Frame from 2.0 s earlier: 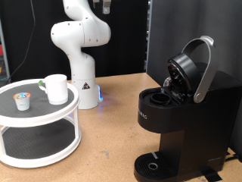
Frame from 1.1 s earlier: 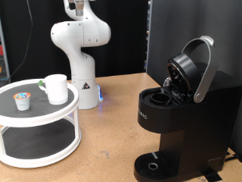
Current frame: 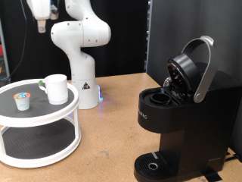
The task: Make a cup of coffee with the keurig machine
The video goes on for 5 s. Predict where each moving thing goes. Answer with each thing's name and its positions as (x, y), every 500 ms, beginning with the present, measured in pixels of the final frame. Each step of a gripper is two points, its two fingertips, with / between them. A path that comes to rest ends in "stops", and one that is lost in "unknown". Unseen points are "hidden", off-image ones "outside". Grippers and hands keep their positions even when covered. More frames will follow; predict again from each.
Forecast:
robot gripper: (42, 32)/(42, 25) (25, 37)/(26, 29) (24, 46)/(26, 37) (23, 54)/(25, 46) (23, 69)/(25, 59) (21, 86)/(24, 75) (20, 97)/(23, 85) (21, 104)/(24, 92) (23, 105)/(25, 94) (24, 102)/(26, 94) (24, 98)/(25, 93)

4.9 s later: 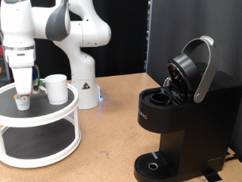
white coffee pod with orange lid: (22, 101) (24, 89) (35, 82) (45, 74) (56, 70) (76, 68) (88, 69) (110, 68) (133, 64) (142, 66) (147, 73)
robot gripper: (24, 101)/(25, 95) (25, 89)/(26, 83) (35, 80)/(35, 75) (44, 71)/(44, 66) (54, 66)/(54, 61) (75, 65)/(73, 61) (88, 66)/(85, 62) (109, 65)/(106, 61) (133, 60)/(129, 56) (143, 62)/(137, 58) (150, 71)/(142, 65)

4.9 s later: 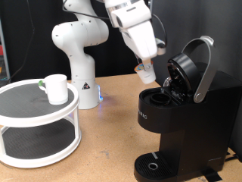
white coffee pod with orange lid: (146, 72) (152, 78) (159, 84) (158, 89) (159, 94) (161, 99) stops
robot gripper: (149, 69)/(141, 64) (156, 75)/(147, 70) (163, 82)/(154, 75) (163, 87)/(154, 80) (163, 93)/(154, 84) (164, 98)/(153, 87) (163, 98)/(150, 85) (153, 89)/(142, 76) (149, 80)/(139, 68) (147, 57)/(137, 47) (154, 47)/(141, 39)

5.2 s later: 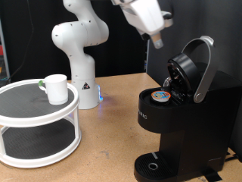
black Keurig lid with silver handle: (192, 69) (192, 69) (192, 69) (192, 69) (192, 69) (192, 69) (189, 69) (185, 69) (177, 76) (172, 82) (171, 86)
robot gripper: (159, 47)/(146, 39) (189, 39)/(172, 35) (203, 39)/(186, 35) (209, 33)/(200, 32) (213, 35)/(207, 35) (215, 37)/(210, 37) (210, 38)/(204, 37) (199, 38)/(193, 37) (174, 45)/(169, 45) (159, 57)/(154, 55) (156, 70)/(151, 68)

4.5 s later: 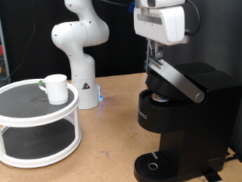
black Keurig lid with silver handle: (172, 82) (171, 86) (170, 90) stops
robot gripper: (159, 57)/(154, 55) (156, 70)/(151, 68) (152, 83)/(148, 80) (153, 85)/(149, 82) (158, 80)/(153, 77) (161, 74)/(156, 72) (155, 70)/(150, 68) (139, 68)/(134, 66) (128, 64)/(124, 62) (120, 60)/(118, 58) (109, 54)/(107, 52)

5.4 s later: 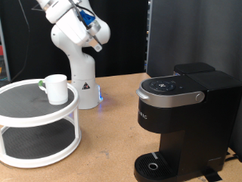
robot gripper: (100, 50)/(99, 48) (94, 43)/(93, 41) (74, 37)/(74, 35) (64, 36)/(65, 34) (57, 34)/(58, 31) (50, 33)/(52, 31) (42, 38)/(46, 36) (42, 42)/(47, 41) (41, 38)/(45, 36) (42, 38)/(46, 36) (42, 45)/(46, 43)

